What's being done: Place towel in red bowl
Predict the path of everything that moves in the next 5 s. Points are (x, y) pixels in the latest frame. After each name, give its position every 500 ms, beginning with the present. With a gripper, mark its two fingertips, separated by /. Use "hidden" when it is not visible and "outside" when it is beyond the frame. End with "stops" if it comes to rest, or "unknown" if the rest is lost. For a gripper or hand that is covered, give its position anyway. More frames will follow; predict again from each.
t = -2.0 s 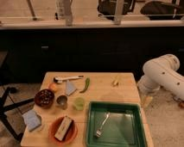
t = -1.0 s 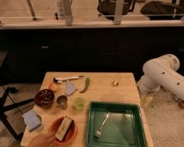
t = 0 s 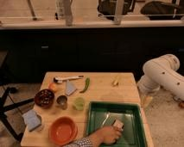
robot's right gripper: (142, 107)/(136, 86) (142, 107)/(136, 86) (142, 107)/(136, 86) (142, 107)/(136, 86) (142, 107)/(136, 86) (142, 107)/(136, 86) (142, 107)/(136, 86) (142, 107)/(136, 86) (140, 108)/(132, 88) (128, 105)/(116, 86) (119, 103)/(108, 84)

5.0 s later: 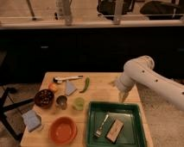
robot's right gripper: (119, 103)/(108, 84) (119, 103)/(108, 84) (116, 101)/(104, 83) (101, 96)/(89, 80) (92, 94)/(81, 79) (91, 94)/(80, 79) (86, 94)/(75, 79) (74, 94)/(63, 80) (71, 95)/(60, 81) (71, 95)/(61, 81) (72, 94)/(62, 81)

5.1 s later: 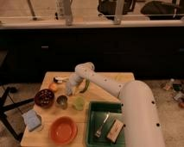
small folded blue-gray towel: (70, 88) (70, 87) (69, 85) (69, 86) (69, 85) (70, 85) (69, 89) (68, 96) (67, 99) (64, 105) (62, 113)
robot's right gripper: (72, 94)/(63, 81) (70, 92)/(64, 82) (68, 89)/(67, 87) (68, 88)/(68, 87) (69, 82)/(68, 81) (69, 80)/(68, 79) (67, 84)/(67, 83) (64, 94)/(63, 93) (64, 96)/(63, 95) (61, 101)/(59, 101) (55, 110)/(53, 109)

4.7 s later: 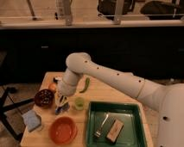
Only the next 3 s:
small folded blue-gray towel: (62, 108) (62, 116) (62, 122) (61, 123) (58, 125) (58, 126) (58, 127)
robot's right gripper: (58, 106)/(57, 105) (54, 112)/(53, 112) (58, 119)/(56, 118) (57, 122)/(56, 121) (57, 125)/(56, 125) (59, 128)/(58, 127) (61, 130)/(58, 128)

